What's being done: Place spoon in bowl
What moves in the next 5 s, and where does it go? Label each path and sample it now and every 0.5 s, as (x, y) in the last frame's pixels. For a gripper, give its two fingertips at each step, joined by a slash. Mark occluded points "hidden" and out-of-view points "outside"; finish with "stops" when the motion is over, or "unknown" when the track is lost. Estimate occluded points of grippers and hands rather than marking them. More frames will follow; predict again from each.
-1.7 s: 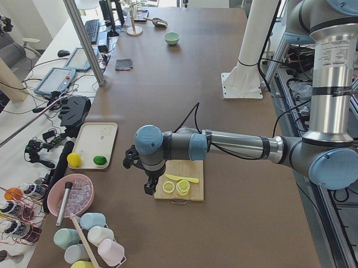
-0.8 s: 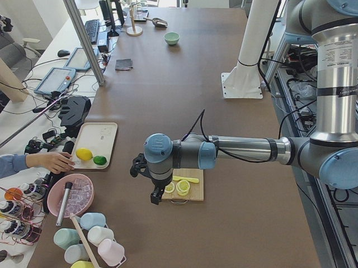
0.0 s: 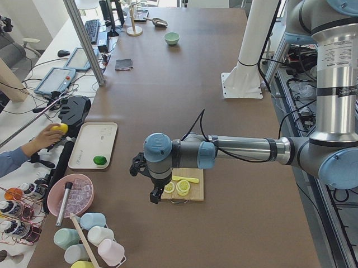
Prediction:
green bowl: (172, 39) (172, 39) (172, 39) (172, 39) (172, 39) (172, 39) (172, 39) (172, 39) (171, 39) (169, 39) (170, 53)
robot's left gripper: (158, 199)/(167, 180) (157, 197)/(166, 178) (155, 191)/(165, 172) (153, 184)/(162, 166) (154, 171)/(160, 155) (157, 163)/(161, 147) (161, 156)/(164, 140) (162, 155)/(166, 139) (163, 155)/(166, 139) (167, 156)/(170, 140) (173, 157)/(176, 144)
robot's right gripper: (185, 9)/(183, 5) (185, 9)/(183, 5) (185, 9)/(183, 5) (185, 9)/(183, 6) (185, 10)/(182, 7) (181, 18)/(179, 15) (173, 29)/(172, 26) (170, 36)/(169, 32) (171, 37)/(170, 35) (169, 37)/(169, 37) (171, 50)/(171, 50)

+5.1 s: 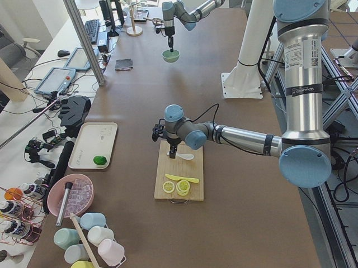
white spoon: (181, 156) (181, 156) (181, 156) (181, 156) (179, 137) (176, 116) (175, 98) (175, 87) (176, 77) hidden hidden
green bowl: (171, 56) (174, 61) (176, 67) (179, 73) hidden hidden hidden hidden (179, 76) stops
robot's left gripper: (173, 157)/(176, 145) (170, 158)/(172, 147) (171, 158)/(173, 149) (172, 157)/(174, 151) (171, 152)/(172, 150) (164, 125)/(165, 123) (169, 96)/(169, 93) (172, 79)/(172, 77) (172, 73)/(172, 70) (170, 83)/(171, 74) (161, 103)/(166, 93)
robot's right gripper: (172, 53)/(172, 52) (177, 64)/(177, 64) (180, 68)/(180, 68) (181, 70)/(181, 69) (181, 70)/(181, 69) (176, 66)/(177, 64) (169, 49)/(171, 46) (168, 37)/(169, 34) (168, 36)/(169, 33) (169, 35)/(169, 32) (169, 27)/(168, 24)

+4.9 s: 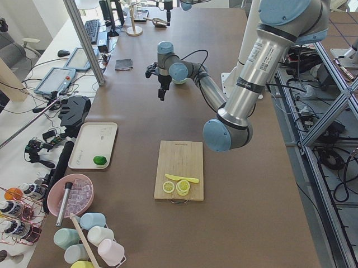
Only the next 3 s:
robot's left gripper: (163, 100)/(167, 90) (150, 129)/(159, 118) (149, 157)/(159, 143) (155, 175)/(163, 159) (156, 175)/(162, 157) (156, 173)/(161, 156) (148, 162)/(156, 145)
robot's right gripper: (169, 28)/(168, 25) (168, 18)/(167, 15) (168, 10)/(167, 7) (171, 9)/(170, 5) (174, 8)/(174, 4) (176, 7)/(175, 3) (179, 7)/(178, 3)

